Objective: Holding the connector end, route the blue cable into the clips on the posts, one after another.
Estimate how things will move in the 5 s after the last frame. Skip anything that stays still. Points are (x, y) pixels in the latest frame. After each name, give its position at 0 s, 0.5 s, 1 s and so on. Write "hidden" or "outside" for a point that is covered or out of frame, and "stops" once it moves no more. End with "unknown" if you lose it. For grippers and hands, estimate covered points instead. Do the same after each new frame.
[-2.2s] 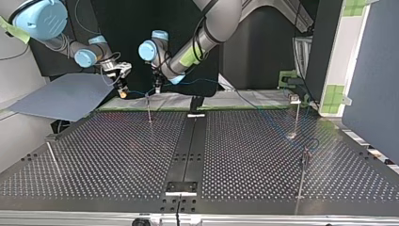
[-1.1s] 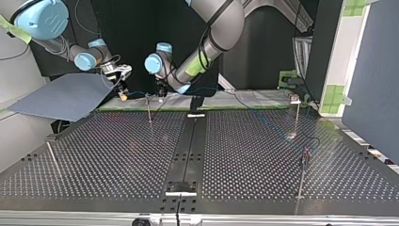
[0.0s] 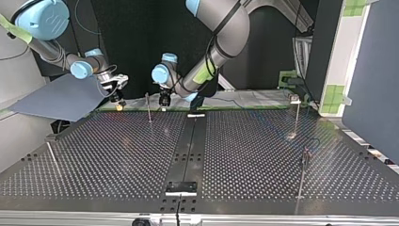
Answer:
robot's left gripper: (163, 109) (164, 111) (164, 112) (163, 106) (157, 100) (152, 91) (147, 89) (148, 89) (148, 89) (142, 86) (127, 72)

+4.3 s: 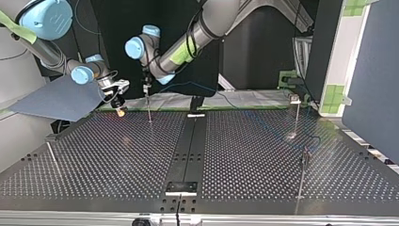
blue cable: (227, 100) (227, 100) (227, 100) (227, 100) (227, 100) (227, 100) (227, 100) (227, 100) (226, 101) (222, 107) (215, 115)
robot's left gripper: (147, 87) (133, 78) (119, 68) (133, 89) (144, 102) (148, 101) (158, 93) (178, 98) (192, 89) (202, 70) (213, 55)
robot's right gripper: (123, 111) (122, 111) (122, 111) (122, 111) (122, 111) (123, 110) (123, 110) (122, 108) (119, 107) (108, 108) (96, 119)

